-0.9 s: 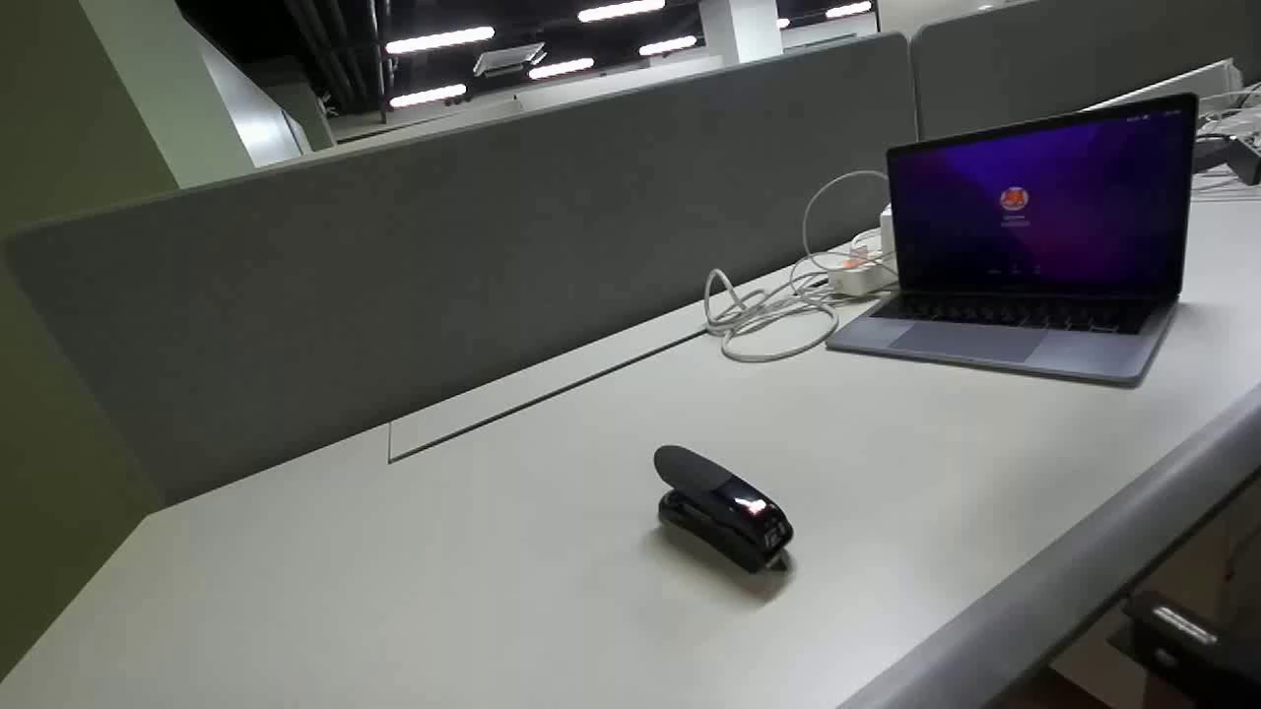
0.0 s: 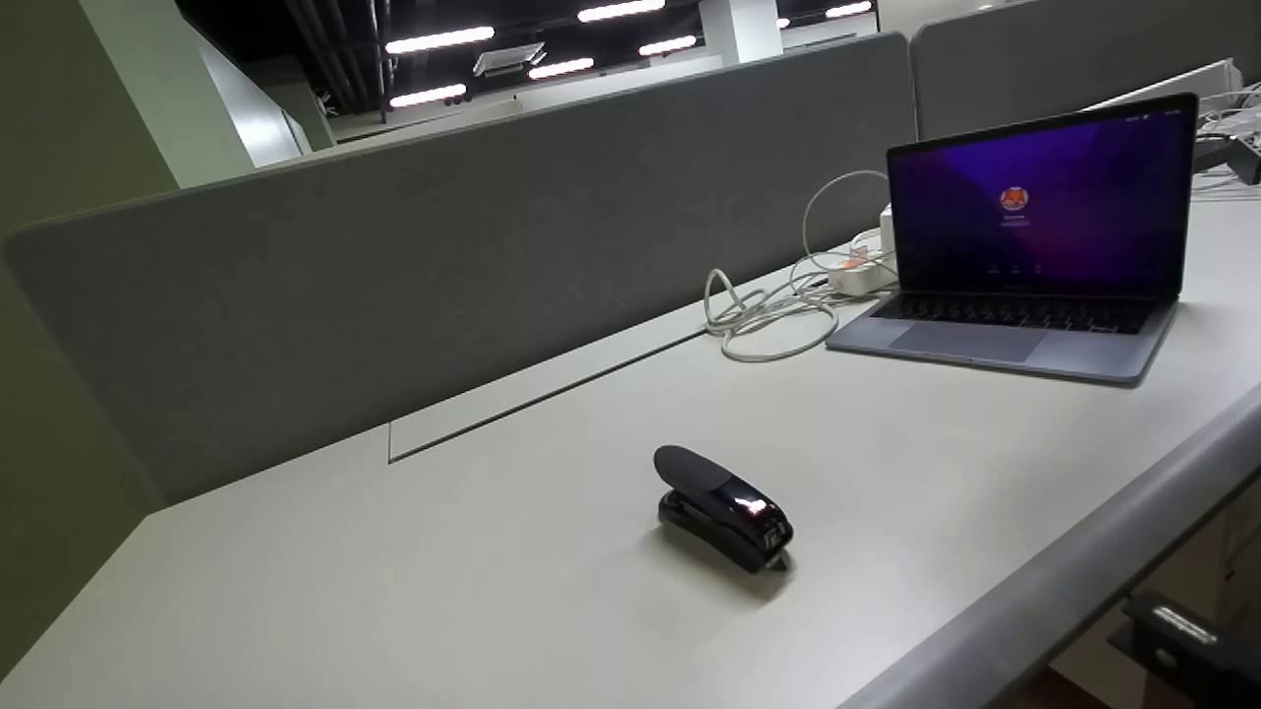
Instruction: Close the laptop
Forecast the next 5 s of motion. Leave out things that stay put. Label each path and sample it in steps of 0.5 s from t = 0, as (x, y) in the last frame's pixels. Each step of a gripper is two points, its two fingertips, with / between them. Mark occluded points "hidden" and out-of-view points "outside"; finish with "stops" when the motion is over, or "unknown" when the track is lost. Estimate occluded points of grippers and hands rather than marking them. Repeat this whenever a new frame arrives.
black robot gripper: outside outside outside (1019, 12)/(1117, 0) (1001, 57)/(1099, 45) (992, 92)/(1092, 83) (988, 102)/(1086, 97) (986, 106)/(1076, 108) (989, 108)/(1072, 114) (995, 104)/(1080, 105) (1027, 91)/(1111, 87)

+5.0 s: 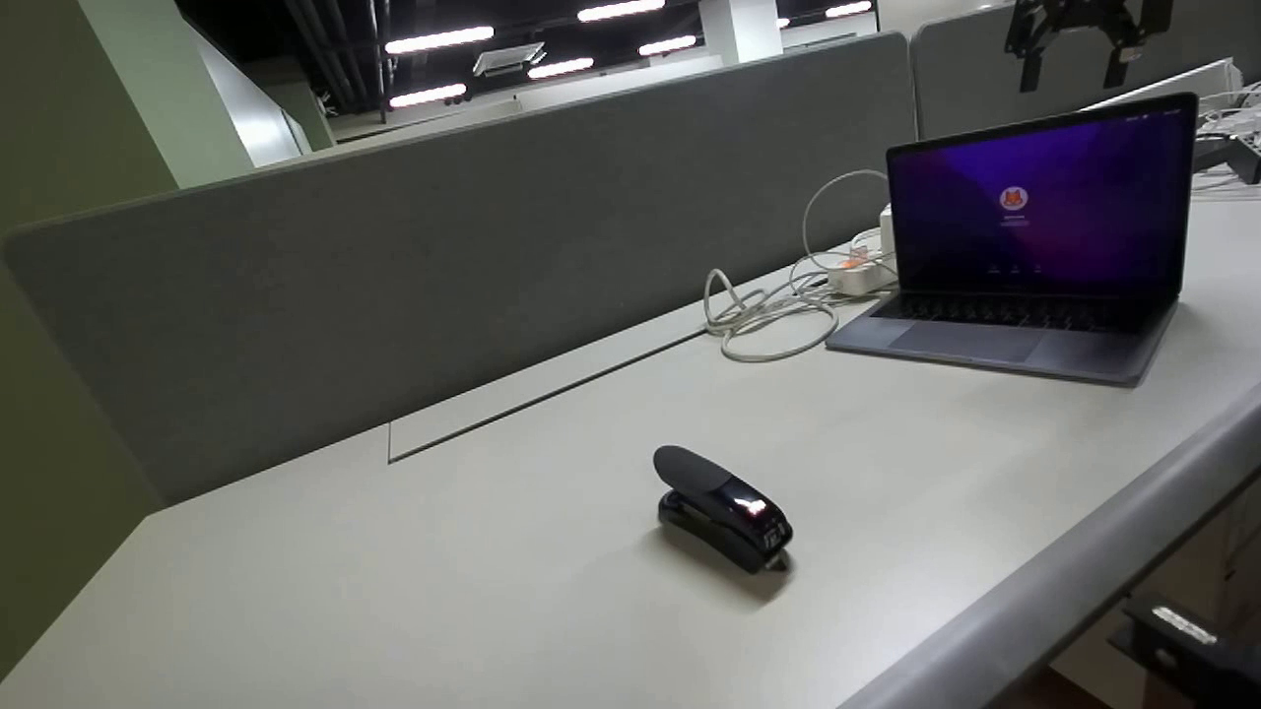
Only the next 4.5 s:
gray laptop: (1017, 244) (1016, 245) (1015, 246) (1014, 250) (1011, 270) (1008, 290) (1004, 317) (1003, 333) stops
black robot gripper: (1027, 91)/(1111, 87) (1001, 109)/(1091, 103) (976, 127)/(1070, 119) (951, 149)/(1049, 140) (927, 187)/(1021, 181) (904, 225)/(994, 221) (888, 266)/(974, 274) (881, 311)/(964, 326) (877, 335)/(960, 349) (873, 313)/(954, 331)

